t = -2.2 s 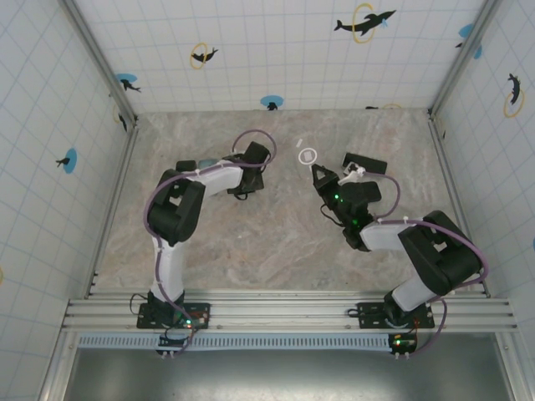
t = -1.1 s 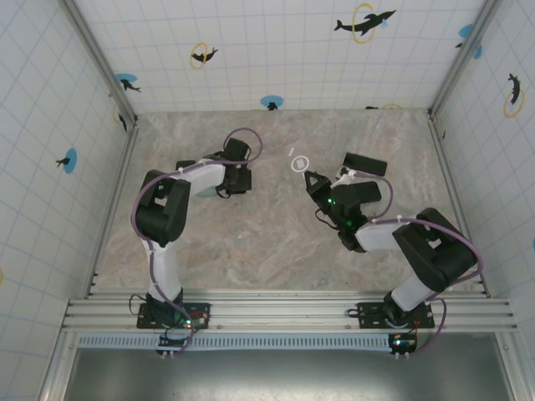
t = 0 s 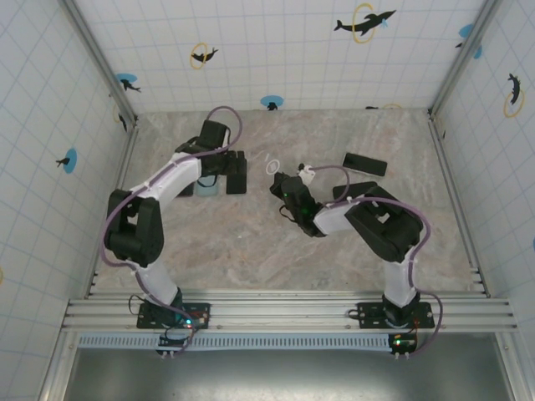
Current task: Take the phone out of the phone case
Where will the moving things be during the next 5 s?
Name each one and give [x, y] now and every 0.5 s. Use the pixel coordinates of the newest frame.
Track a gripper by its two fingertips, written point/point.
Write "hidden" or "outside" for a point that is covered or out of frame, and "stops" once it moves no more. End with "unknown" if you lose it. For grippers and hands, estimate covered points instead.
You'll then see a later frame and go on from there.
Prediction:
clear phone case with white ring: [273, 167] [266, 170] [260, 173] stops
robot's left gripper: [216, 168]/[243, 165] [211, 178]/[238, 175] [210, 180]/[237, 176] [209, 182]/[236, 178] [210, 182]/[237, 179] [211, 184]/[237, 180] [212, 182]/[238, 178] [222, 174]/[247, 169] [240, 177]/[265, 171] stops
robot's right gripper: [277, 174]/[279, 175] [270, 176]/[271, 178] [261, 178]/[266, 180] [261, 180]/[269, 182] [266, 182]/[274, 182] [264, 181]/[271, 180] [262, 179]/[272, 178] [276, 157]/[293, 152] [324, 167]/[342, 158] [341, 172]/[365, 165] [348, 183]/[373, 195]

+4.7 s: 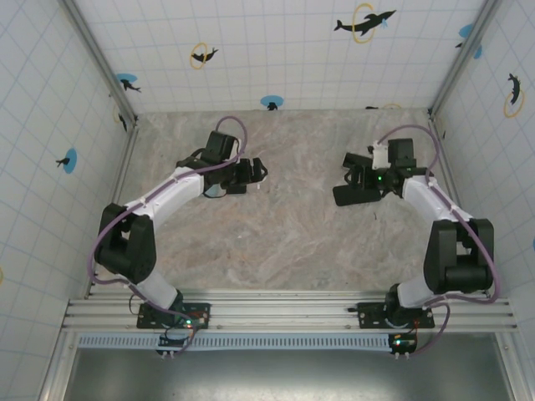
blue-edged phone: [357, 194] [357, 194] [357, 194] [357, 193] [357, 191] [356, 190] [356, 196] [352, 202] [339, 198] [325, 188] [316, 187]
black phone case: [357, 194] [357, 194] [357, 194] [357, 193] [357, 191] [356, 190] [356, 196] [352, 202] [339, 198] [325, 188] [316, 187]
robot's left gripper: [242, 178]/[266, 173] [242, 178]/[266, 174] [242, 178]/[266, 174] [241, 179]/[266, 175] [240, 181]/[265, 177] [240, 183]/[265, 179] [240, 184]/[265, 180] [242, 183]/[267, 179] [254, 172]/[274, 166] [290, 171]/[306, 167] [307, 171]/[313, 170]
robot's right gripper: [345, 177]/[370, 178] [354, 189]/[377, 207] [355, 188]/[373, 210] [352, 180]/[368, 202] [351, 178]/[368, 198] [349, 182]/[367, 199] [352, 187]/[365, 201] [348, 195]/[366, 207] [330, 189]/[351, 194] [313, 182]/[331, 181] [306, 182]/[323, 179]

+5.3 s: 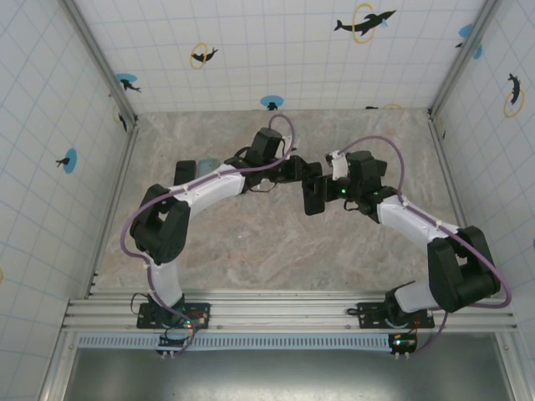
blue-edged phone: [313, 189] [313, 188] [307, 180] [299, 147] [304, 143] [309, 140] [311, 140] [315, 141] [317, 143] [311, 143] [301, 151]
black phone case: [313, 189] [313, 188] [307, 180] [299, 147] [304, 143] [309, 140] [311, 140] [315, 141] [317, 143] [311, 143] [301, 151]
robot's left gripper: [309, 173]/[314, 172] [311, 174]/[313, 173] [301, 165]/[303, 165] [291, 132]/[292, 131] [293, 128]/[293, 127] [296, 126]/[297, 124] [299, 126]/[300, 125] [302, 127]/[303, 126] [305, 130]/[305, 128] [301, 127]/[302, 126] [292, 139]/[293, 139]
robot's right gripper: [303, 184]/[319, 180] [302, 184]/[319, 181] [310, 183]/[329, 179] [315, 178]/[320, 180] [312, 170]/[313, 172] [311, 170]/[311, 172] [312, 168]/[312, 169] [312, 169]/[312, 169] [316, 173]/[316, 173] [322, 178]/[327, 178] [314, 181]/[322, 171]

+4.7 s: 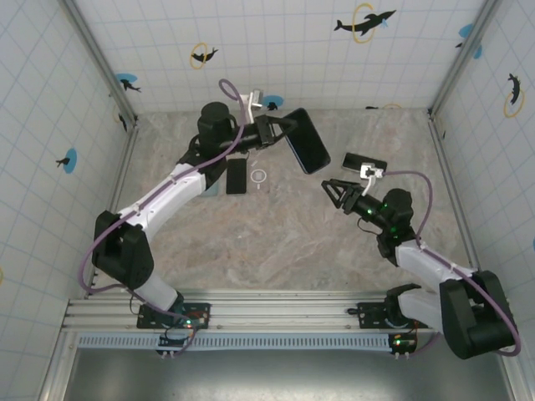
blue-edged phone: [306, 141] [297, 158] [288, 175] [289, 176] [288, 175] [289, 174] [289, 172] [289, 172] [288, 168] [289, 165] [291, 162]
black phone case: [306, 141] [297, 158] [288, 175] [289, 176] [288, 175] [289, 174] [289, 172] [289, 172] [288, 168] [289, 165] [291, 162]
robot's left gripper: [296, 125]/[296, 125] [291, 144]/[292, 145] [288, 160]/[289, 162] [288, 163]/[289, 164] [288, 161]/[288, 163] [288, 160]/[289, 162] [289, 159]/[289, 161] [289, 158]/[289, 160] [289, 155]/[290, 157] [290, 151]/[290, 152] [294, 163]/[294, 164]
robot's right gripper: [323, 182]/[329, 180] [312, 189]/[319, 177] [304, 204]/[306, 190] [297, 200]/[298, 193] [297, 202]/[297, 195] [295, 201]/[295, 195] [295, 199]/[295, 194] [294, 198]/[295, 195] [294, 194]/[294, 191] [295, 185]/[295, 183] [296, 170]/[298, 166]

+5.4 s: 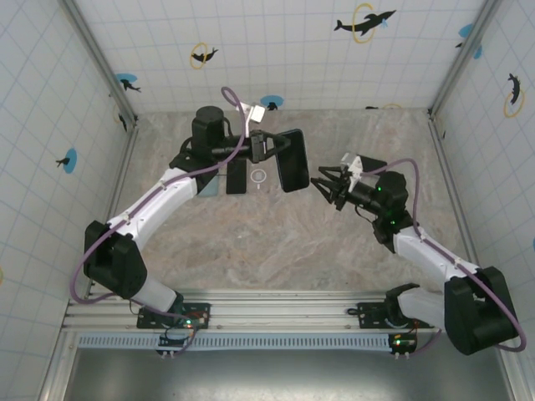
blue-edged phone: [292, 160] [294, 156] [295, 153] [295, 153] [300, 155] [305, 157] [305, 159] [309, 162] [313, 164] stops
black phone case: [292, 160] [294, 156] [295, 153] [295, 153] [300, 155] [305, 157] [305, 159] [309, 162] [313, 164] stops
robot's left gripper: [289, 142]/[290, 143] [286, 138]/[287, 137] [287, 135]/[287, 134] [287, 136]/[287, 135] [291, 137]/[292, 136] [296, 140]/[296, 138] [292, 143]/[295, 135] [285, 154]/[290, 142] [297, 179]/[301, 166] [312, 183]/[313, 169] [312, 192]/[312, 179]
robot's right gripper: [311, 178]/[319, 169] [326, 168]/[330, 167] [321, 170]/[323, 170] [319, 169]/[321, 169] [312, 170]/[313, 171] [313, 163]/[313, 164] [315, 161]/[315, 161] [319, 166]/[319, 167] [322, 167]/[322, 168] stops

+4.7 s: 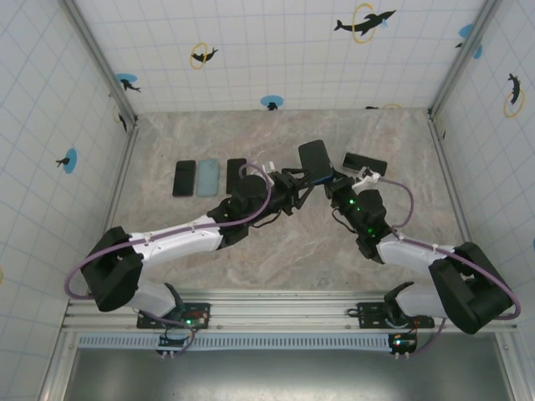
blue-edged phone: [316, 163] [314, 164] [312, 165] [311, 165] [311, 168] [311, 171] [312, 171] [313, 168] [295, 171] stops
black phone case: [316, 164] [314, 165] [312, 166] [312, 166] [312, 169] [312, 173] [315, 174] [320, 174] [339, 174] [342, 178] [341, 179]
robot's left gripper: [313, 184]/[313, 171] [314, 193]/[314, 181] [316, 189]/[315, 179] [316, 187]/[316, 178] [315, 188]/[314, 179] [310, 182]/[309, 174] [314, 175]/[313, 174] [315, 173]/[314, 171] [295, 173]/[295, 171] [294, 178]/[295, 177] [298, 175]/[298, 173]
robot's right gripper: [323, 167]/[323, 167] [321, 169]/[321, 169] [319, 169]/[319, 170] [318, 170]/[318, 170] [319, 173]/[319, 173] [317, 177]/[317, 177] [319, 178]/[319, 178] [329, 180]/[329, 181] [346, 180]/[346, 180] [348, 185]/[349, 186] [347, 186]/[347, 187]

